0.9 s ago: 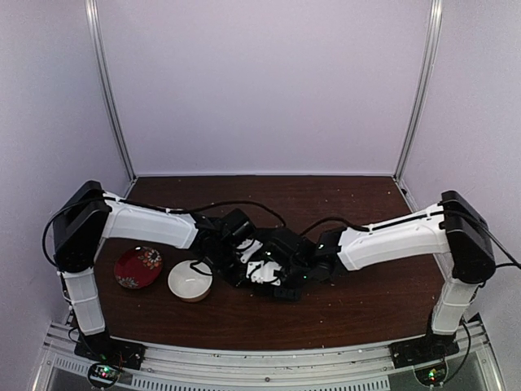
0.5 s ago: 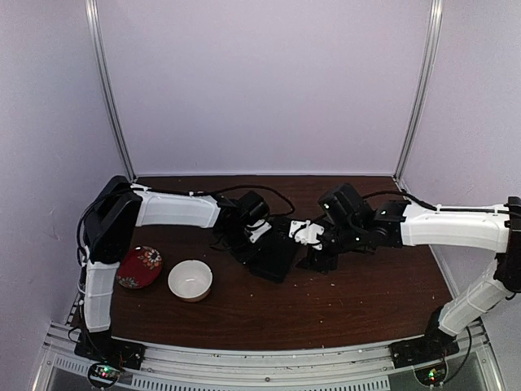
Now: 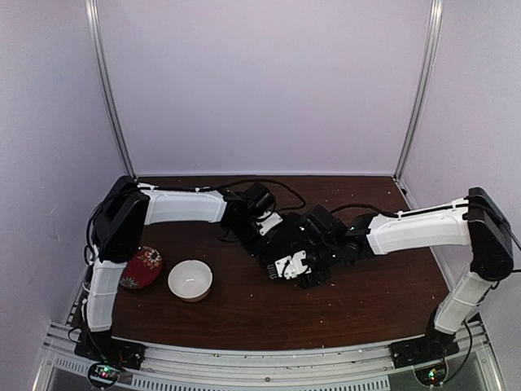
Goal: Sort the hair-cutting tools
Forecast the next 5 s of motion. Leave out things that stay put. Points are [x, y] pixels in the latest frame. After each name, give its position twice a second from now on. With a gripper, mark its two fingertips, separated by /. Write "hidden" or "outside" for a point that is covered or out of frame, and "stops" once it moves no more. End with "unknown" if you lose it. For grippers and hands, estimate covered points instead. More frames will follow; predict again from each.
black zippered tool case: [283, 240] [286, 243] [282, 244] [281, 248] [286, 252] [295, 256] [292, 254] [289, 252] [287, 251] [293, 253] [301, 253]
robot's left gripper: [262, 251]/[262, 252] [266, 255]/[266, 255] [256, 269]/[257, 269] [258, 272]/[259, 272] [263, 274]/[264, 274] [268, 271]/[268, 271] [267, 268]/[267, 268] [260, 269]/[260, 269] [260, 272]/[260, 272] [269, 274]/[270, 274] [267, 270]/[270, 270]
robot's right gripper: [298, 282]/[291, 258] [296, 279]/[284, 256] [289, 272]/[282, 258] [287, 282]/[282, 267] [289, 302]/[281, 275] [299, 300]/[290, 277] [305, 285]/[296, 263] [292, 271]/[288, 259] [289, 270]/[287, 259] [295, 269]/[294, 257] [296, 270]/[296, 255]

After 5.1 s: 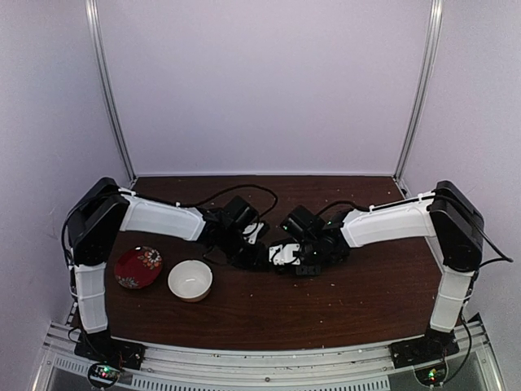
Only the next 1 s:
robot's left gripper: [265, 270]/[269, 270] [259, 232]/[267, 237] [168, 165]/[197, 178]
robot's right gripper: [297, 271]/[297, 254] [309, 225]/[323, 193] [367, 183]/[399, 161]

